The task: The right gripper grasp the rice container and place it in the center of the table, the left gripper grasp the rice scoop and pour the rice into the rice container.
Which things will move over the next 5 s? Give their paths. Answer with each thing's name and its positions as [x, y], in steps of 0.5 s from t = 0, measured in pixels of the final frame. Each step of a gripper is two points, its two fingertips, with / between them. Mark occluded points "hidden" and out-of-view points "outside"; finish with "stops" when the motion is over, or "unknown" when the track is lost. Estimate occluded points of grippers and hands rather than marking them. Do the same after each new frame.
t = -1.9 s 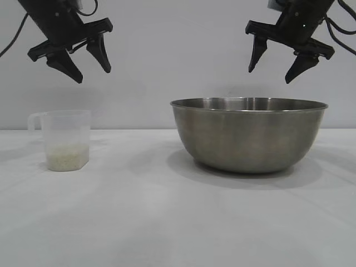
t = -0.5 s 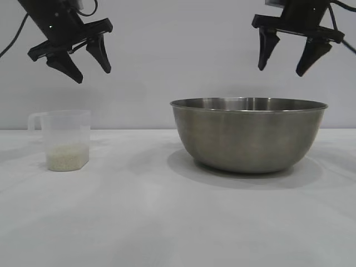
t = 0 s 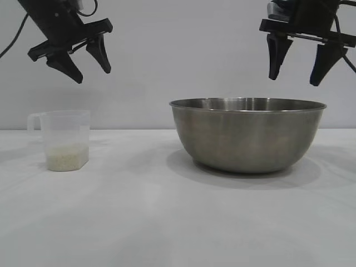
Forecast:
stainless steel bowl: [249, 135] [249, 135] [249, 135] [241, 137] [204, 139] [186, 141] stops
right gripper: [273, 79]/[314, 85] [276, 105]/[316, 109] [299, 121]/[329, 129] [303, 123]/[313, 126] [269, 121]/[274, 123] [248, 118]/[261, 122] [241, 107]/[277, 115] outside outside outside outside

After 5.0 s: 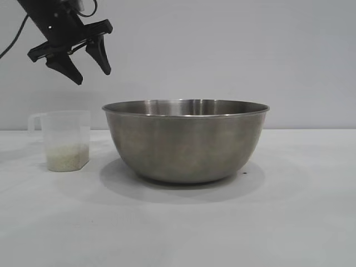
left gripper: [80, 84]/[108, 74] [78, 85]/[107, 75] [76, 85]/[105, 77] [55, 58]/[85, 52] [34, 31]/[65, 28] [22, 16]/[53, 14] outside outside outside outside outside

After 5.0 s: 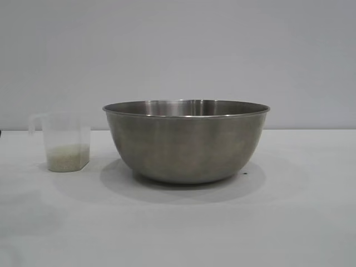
clear plastic measuring cup: [63, 140] [63, 140] [63, 140] [64, 140] [68, 140] [70, 140] [72, 140] [74, 139] [73, 137] [86, 94] [107, 54]
left gripper: outside [16, 128]/[7, 109] [26, 126]/[18, 114] [36, 126]/[27, 119] [43, 128]/[35, 121] [50, 128]/[43, 122] [52, 126]/[48, 122] [58, 125]/[55, 122] [60, 121]/[57, 117] [73, 75]/[70, 72] [93, 34]/[91, 30]

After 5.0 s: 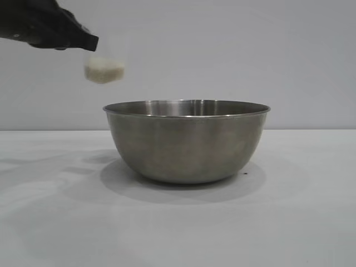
clear plastic measuring cup: [105, 55] [131, 48] [149, 43] [160, 41] [163, 42] [175, 43] [178, 46] [179, 45] [170, 33] [141, 32] [106, 47]
left gripper: [91, 35]/[88, 31] [121, 24]/[121, 18] [150, 15]/[153, 8] [169, 11]/[174, 4] [173, 12]/[180, 6] [187, 12]/[196, 5] [193, 15]/[203, 7] [195, 14]/[205, 6] [181, 5]/[186, 1] [137, 8]/[140, 3] [96, 27]/[96, 22]

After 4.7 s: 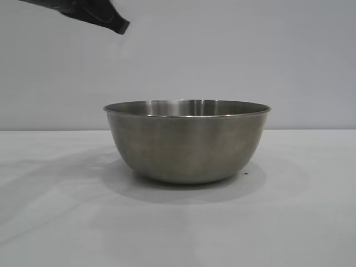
clear plastic measuring cup: [128, 32] [89, 58] [67, 85] [69, 112] [71, 139] stops
left gripper: [118, 10]/[119, 4] [79, 40]/[77, 35] [56, 69]/[53, 65] [57, 97]/[54, 94] [58, 126]/[55, 122] [53, 123]/[45, 119] [46, 109]/[36, 108] [35, 64]/[28, 67] [20, 43]/[17, 13] [12, 13]/[4, 1] outside

